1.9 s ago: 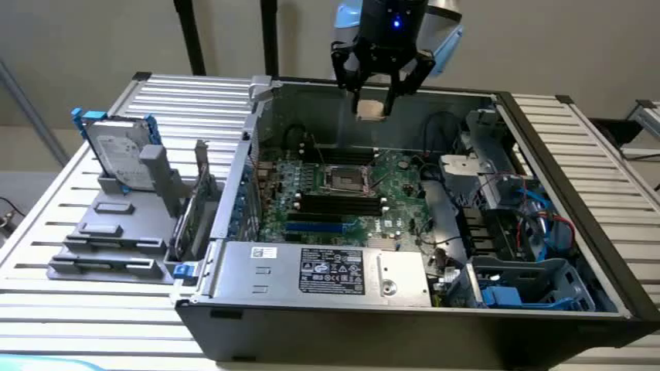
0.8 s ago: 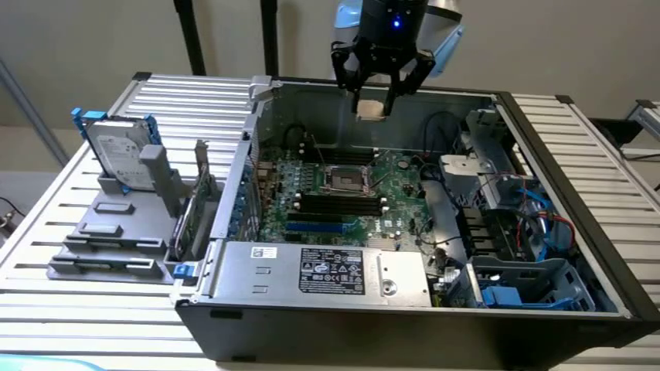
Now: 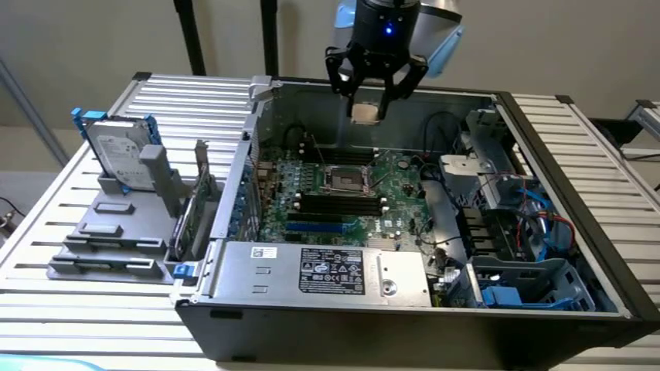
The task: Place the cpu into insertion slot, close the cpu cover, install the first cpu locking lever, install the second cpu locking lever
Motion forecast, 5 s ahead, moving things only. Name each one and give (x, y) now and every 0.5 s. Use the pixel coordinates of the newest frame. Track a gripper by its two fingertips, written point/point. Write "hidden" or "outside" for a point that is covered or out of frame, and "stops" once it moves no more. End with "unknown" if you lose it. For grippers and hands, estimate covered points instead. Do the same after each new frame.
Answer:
square silver CPU chip: (365, 113) (363, 117) (360, 120) (358, 123) (356, 127) (356, 128) (356, 130) stops
gripper: (379, 116)/(351, 113) (373, 120)/(345, 117) (369, 123)/(342, 120) (368, 126)/(342, 123) (368, 129)/(342, 127) (369, 131)/(342, 128) (369, 133)/(343, 129) (369, 135)/(343, 130) stops

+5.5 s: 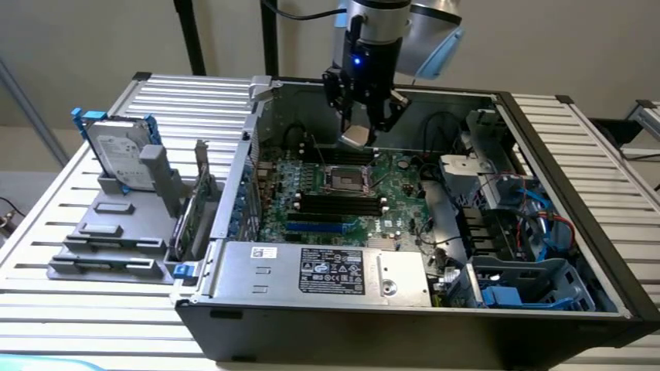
gripper: (369, 142)/(347, 131) (369, 144)/(348, 132) (369, 145)/(349, 133) (368, 147)/(350, 133) (368, 149)/(351, 134) (367, 150)/(353, 135) (366, 152)/(354, 136) (365, 153)/(355, 137) stops

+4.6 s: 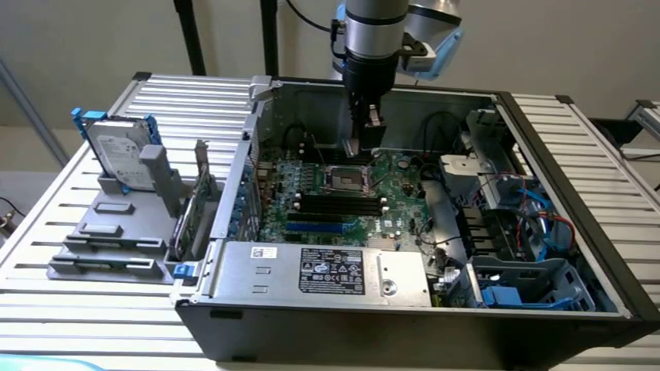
square silver CPU chip: (357, 146) (357, 148) (357, 148) (354, 150) (351, 153) (351, 156) (350, 160) (349, 163) (349, 167) (349, 170) (349, 172)
gripper: (363, 157)/(358, 140) (362, 158)/(359, 141) (361, 159)/(360, 142) (356, 160)/(355, 143) (353, 162)/(353, 146) (353, 167)/(352, 150) (352, 171)/(351, 154) (351, 175)/(350, 157) (350, 177)/(349, 160) (350, 180)/(349, 162) (349, 183)/(348, 165)

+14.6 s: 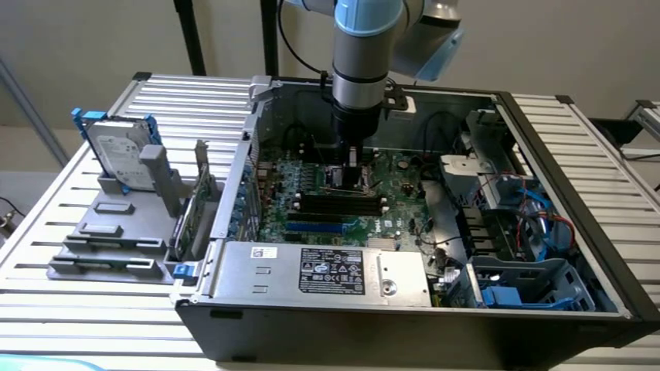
gripper: (347, 189)/(347, 172) (347, 189)/(347, 172) (347, 189)/(347, 172) (347, 189)/(347, 172) (347, 189)/(347, 173) (347, 190)/(347, 172) (347, 191)/(347, 171) (347, 188)/(347, 168) (347, 183)/(347, 166) (339, 177)/(339, 167) (327, 170)/(327, 170)

